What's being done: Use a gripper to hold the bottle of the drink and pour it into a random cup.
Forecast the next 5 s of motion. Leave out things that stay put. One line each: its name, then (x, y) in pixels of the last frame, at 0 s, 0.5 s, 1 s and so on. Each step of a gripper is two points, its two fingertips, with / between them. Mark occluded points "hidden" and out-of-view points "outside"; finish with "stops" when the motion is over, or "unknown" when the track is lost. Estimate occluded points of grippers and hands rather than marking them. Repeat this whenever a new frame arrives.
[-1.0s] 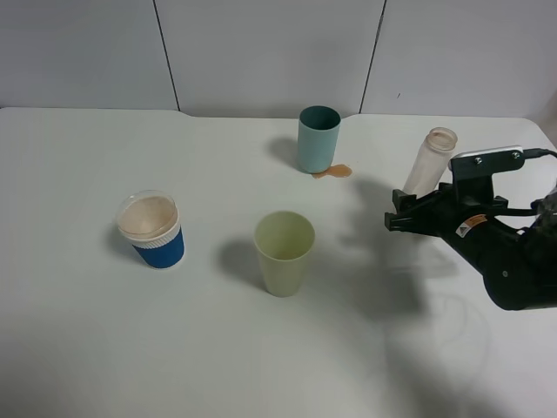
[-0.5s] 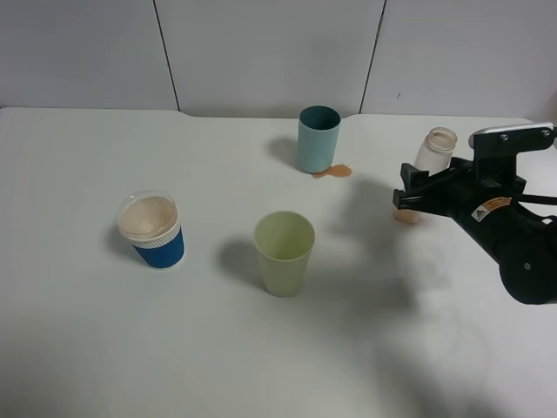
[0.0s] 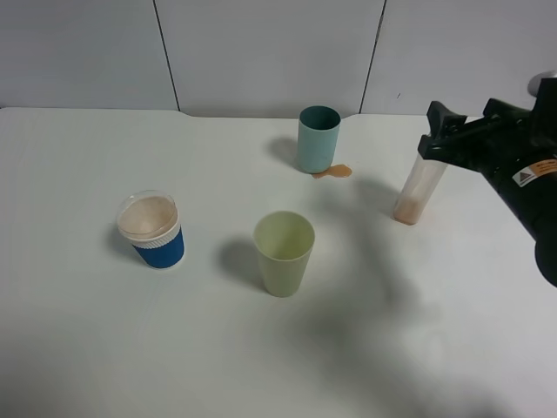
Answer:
black robot gripper: (433, 103)/(493, 100) (466, 67)/(537, 56) outside outside outside outside outside outside outside outside outside

